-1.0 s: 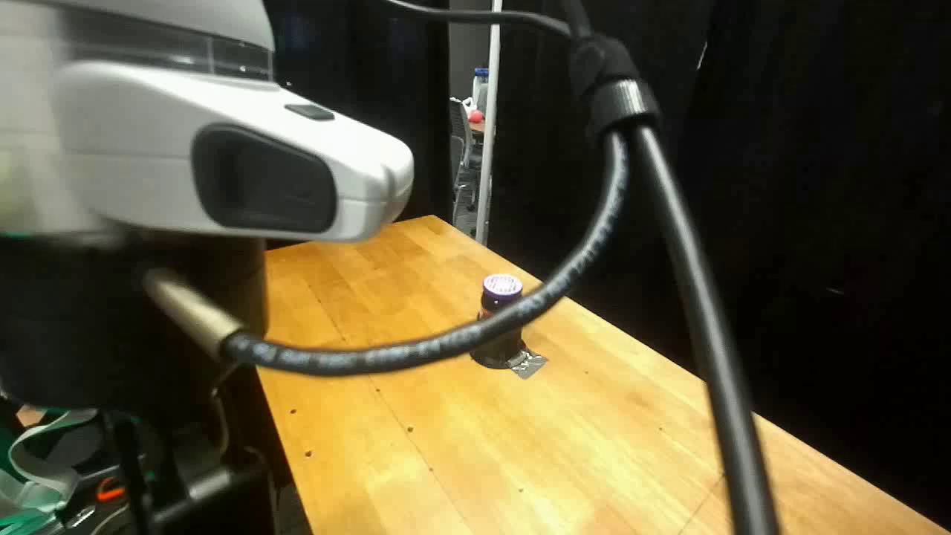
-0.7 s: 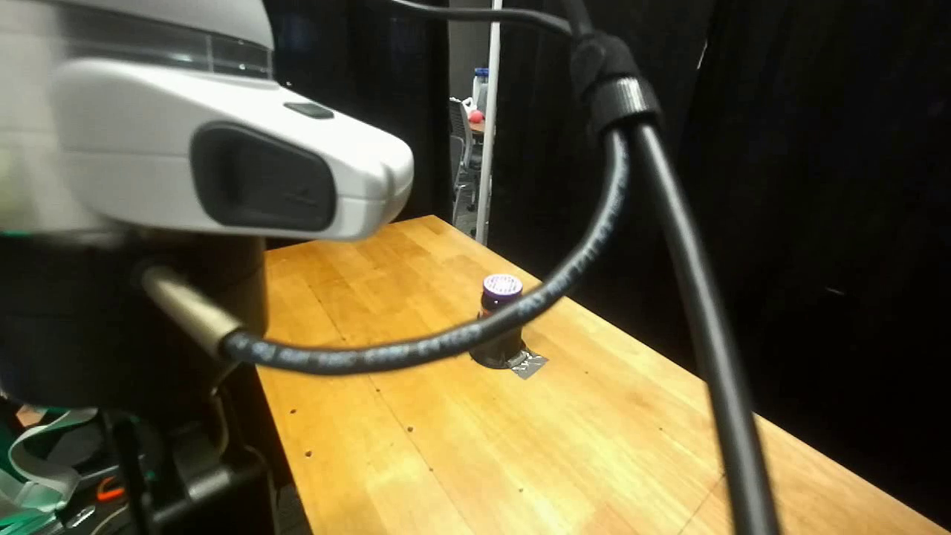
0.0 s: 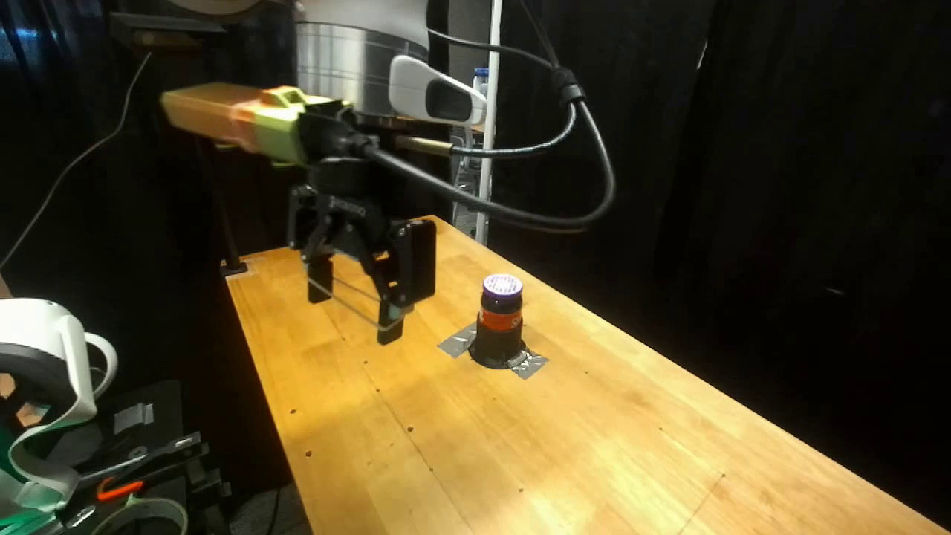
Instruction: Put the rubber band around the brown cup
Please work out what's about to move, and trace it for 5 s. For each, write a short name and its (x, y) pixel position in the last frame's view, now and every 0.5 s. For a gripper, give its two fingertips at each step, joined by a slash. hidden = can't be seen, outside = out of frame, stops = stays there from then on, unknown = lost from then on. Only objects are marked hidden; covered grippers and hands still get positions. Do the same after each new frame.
rubber band: (352, 300) (441, 257) (502, 270) (508, 276) (513, 287) (507, 295) (498, 302) stops
gripper: (386, 344)/(321, 306) (471, 280)/(421, 258) (524, 291)/(482, 270) (528, 297)/(490, 274) (533, 307)/(496, 284) (520, 319)/(483, 294) (514, 324)/(479, 296) (502, 345)/(468, 312) (502, 346)/(482, 329) (481, 331)/(479, 330) (467, 299)/(463, 297)

